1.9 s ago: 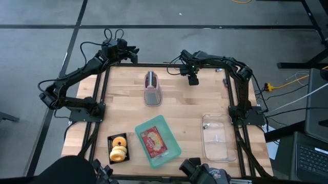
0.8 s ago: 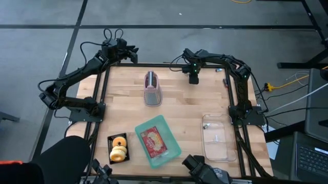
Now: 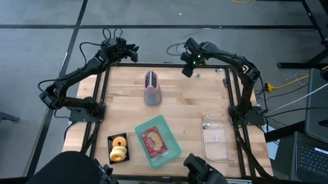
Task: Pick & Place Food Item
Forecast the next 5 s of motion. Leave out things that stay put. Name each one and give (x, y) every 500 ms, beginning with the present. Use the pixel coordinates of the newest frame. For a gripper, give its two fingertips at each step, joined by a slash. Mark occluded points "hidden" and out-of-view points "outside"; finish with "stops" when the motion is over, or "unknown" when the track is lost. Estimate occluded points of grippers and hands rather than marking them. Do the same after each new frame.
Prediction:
robot's right gripper: (185, 71)/(185, 71) (191, 68)/(192, 66) (197, 69)/(200, 65) (191, 71)/(194, 68) (185, 70)/(188, 68) (184, 72)/(187, 70) (183, 73)/(187, 71) (185, 74)/(188, 72) (185, 75)/(187, 74) (185, 76)/(187, 75) (184, 73)/(185, 73)

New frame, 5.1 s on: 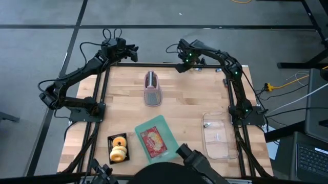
robot's left gripper: (135, 45)/(138, 47) (135, 43)/(139, 45) (135, 43)/(138, 45) (136, 44)/(139, 46) (138, 46)/(140, 48) (142, 50)/(144, 52) (142, 48)/(145, 50) (142, 42)/(144, 44) stops
robot's right gripper: (184, 72)/(185, 72) (184, 64)/(185, 64) (193, 58)/(195, 57) (206, 94)/(207, 94) (212, 123)/(214, 122) (212, 131)/(214, 130) (207, 126)/(213, 125) (200, 69)/(205, 69) (204, 63)/(208, 63) (192, 63)/(197, 63) (189, 68)/(195, 66)

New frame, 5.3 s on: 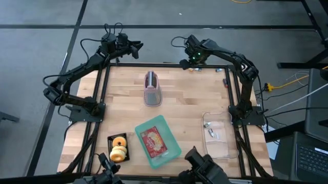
robot's right gripper: (185, 68)/(191, 66) (183, 67)/(188, 65) (186, 73)/(191, 72) (188, 70)/(194, 69) (187, 70)/(193, 69) (187, 72)/(193, 71) (187, 72)/(191, 71) (187, 73)/(188, 72) (184, 76)/(190, 74) (183, 70)/(187, 66) (182, 71)/(186, 68)

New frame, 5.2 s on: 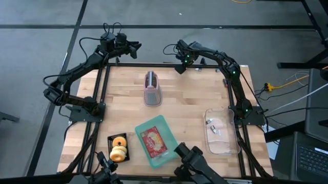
robot's right gripper: (182, 71)/(186, 68) (182, 72)/(185, 67) (182, 74)/(185, 70) (183, 77)/(186, 74) (179, 78)/(182, 76) (177, 77)/(182, 76) (176, 74)/(181, 73) (175, 73)/(180, 73) (178, 72)/(180, 72) (181, 70)/(182, 70) (197, 69)/(198, 68)

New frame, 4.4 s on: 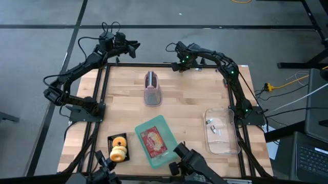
white and orange battery: hidden hidden hidden hidden (217, 129) (210, 134) stops
robot's right gripper: (180, 72)/(182, 72) (192, 67)/(194, 67) (204, 84)/(205, 84) (217, 125)/(218, 125) (214, 131)/(219, 131) (204, 96)/(209, 98) (206, 56)/(210, 56) (211, 63)/(216, 62) (210, 64)/(215, 65) (212, 68)/(218, 68) (215, 73)/(221, 73)

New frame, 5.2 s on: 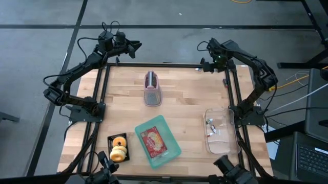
robot's right gripper: (212, 73)/(218, 73) (212, 84)/(218, 83) (227, 86)/(233, 87) (226, 80)/(232, 81) (223, 85)/(228, 86) (227, 83)/(227, 83) (225, 87)/(226, 87) (214, 82)/(214, 82) (217, 77)/(217, 77) (222, 87)/(222, 87) (227, 94)/(227, 94)

